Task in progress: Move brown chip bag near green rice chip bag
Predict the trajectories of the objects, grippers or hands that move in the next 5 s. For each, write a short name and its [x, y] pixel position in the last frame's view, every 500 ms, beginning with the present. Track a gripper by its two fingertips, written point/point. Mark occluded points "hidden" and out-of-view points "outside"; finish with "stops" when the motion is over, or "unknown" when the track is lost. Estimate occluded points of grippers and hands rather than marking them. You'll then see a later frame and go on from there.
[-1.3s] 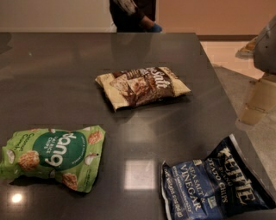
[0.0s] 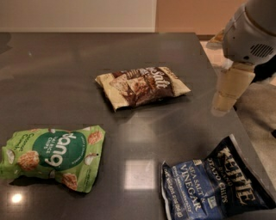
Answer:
brown chip bag: [141, 87] [141, 87] [141, 87] [141, 87] [141, 87] [141, 87] [141, 87] [142, 86] [142, 83] [137, 81] [129, 82]
robot gripper: [218, 114]/[208, 46] [193, 107]/[185, 45] [171, 101]/[166, 45] [162, 97]/[159, 46] [154, 94]/[152, 48] [154, 97]/[153, 56] [155, 98]/[153, 63] [155, 97]/[154, 75] [155, 92]/[154, 83] [151, 85]/[150, 78] [144, 83]/[143, 76]

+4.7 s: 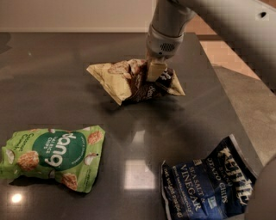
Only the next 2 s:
brown chip bag: [135, 81] [125, 82] [111, 89] [99, 101] [94, 107]
robot gripper: [150, 82]/[149, 76] [142, 84]/[141, 77] [132, 90]/[130, 82] [122, 100]/[120, 91] [117, 105]/[116, 96]

